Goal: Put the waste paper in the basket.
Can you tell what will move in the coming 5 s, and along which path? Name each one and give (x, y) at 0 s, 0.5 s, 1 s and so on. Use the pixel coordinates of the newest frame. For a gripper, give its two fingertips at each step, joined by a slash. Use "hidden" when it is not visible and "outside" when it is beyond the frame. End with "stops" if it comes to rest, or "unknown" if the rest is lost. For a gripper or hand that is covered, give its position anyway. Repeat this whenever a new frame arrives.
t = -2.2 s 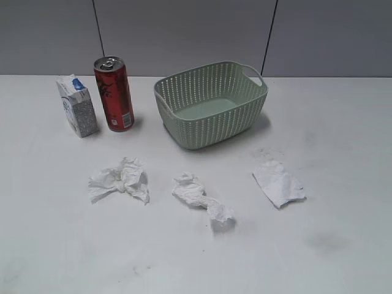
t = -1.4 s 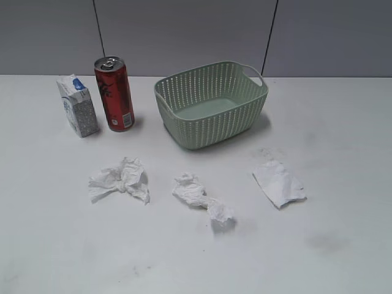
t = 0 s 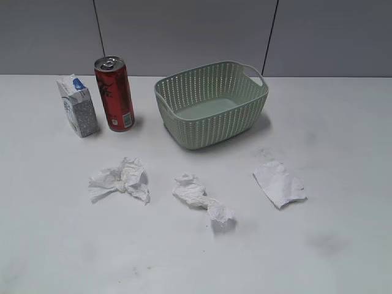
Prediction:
flat white tissue: (279, 184) (279, 184) (279, 184) (279, 184) (279, 184) (279, 184) (277, 181) (276, 147) (238, 61) (205, 78) (198, 113)
robot's right gripper: outside outside (358, 160)/outside (284, 176)/(308, 152) (273, 185)/(295, 165) (270, 190)/(292, 171) (274, 186)/(281, 180) (277, 180)/(277, 180) (241, 58)/(241, 58) (206, 59)/(210, 57) (197, 91)/(220, 77)

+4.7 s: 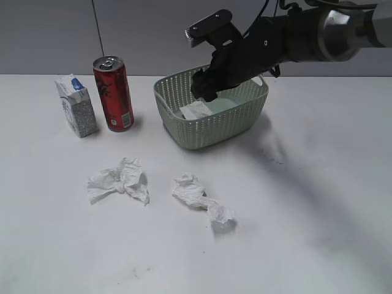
robot's left gripper: outside outside outside outside outside outside outside outside outside/(23, 115) (94, 140)/(115, 161) (105, 171)/(124, 191)
robot's right gripper: (198, 89)/(219, 76) (199, 88)/(224, 75) (267, 80)/(297, 73) (320, 52)/(356, 47) outside outside outside outside stops

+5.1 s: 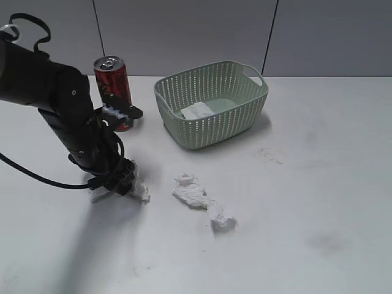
bow-shaped crumpled tissue: (119, 182) (143, 118) (167, 54) (185, 5) (185, 17) (184, 29) (183, 41) (182, 53) (181, 65) (181, 77) (180, 89)
robot's left gripper: (105, 172)/(124, 191) (106, 179)/(107, 180) (120, 49)/(121, 49) (182, 8)/(183, 8) (186, 73)/(199, 83) (177, 81)/(202, 101) (173, 41)/(198, 59) (98, 36)/(128, 47) (90, 3)/(124, 16) (165, 133)/(196, 146) (176, 198)/(206, 205)

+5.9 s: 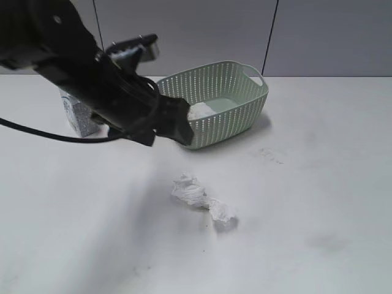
long twisted tissue: (203, 198) (203, 198) (203, 198) (203, 198) (203, 198) (203, 198) (203, 198) (203, 198) (203, 199) (206, 202) (210, 205)
robot's left gripper: (159, 140)/(191, 143) outside/(32, 83) outside outside outside outside outside outside/(35, 76) (145, 123)/(160, 150) (195, 183)/(207, 212) (205, 193)/(216, 212)

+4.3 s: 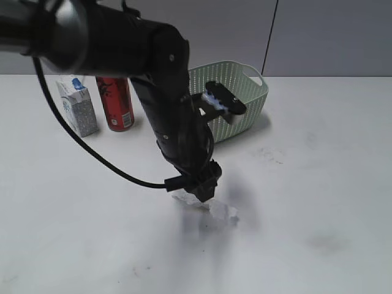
long twisted tissue: (204, 200) (209, 205) (212, 203) (237, 127) (232, 45) (215, 77) (221, 100) stops
robot's left gripper: (190, 164)/(203, 193) (199, 192)/(212, 219) (210, 201)/(211, 203) (233, 131)/(233, 132) (227, 41)/(228, 42) (198, 57)/(210, 72) (189, 44)/(208, 69) outside/(103, 11) outside outside outside

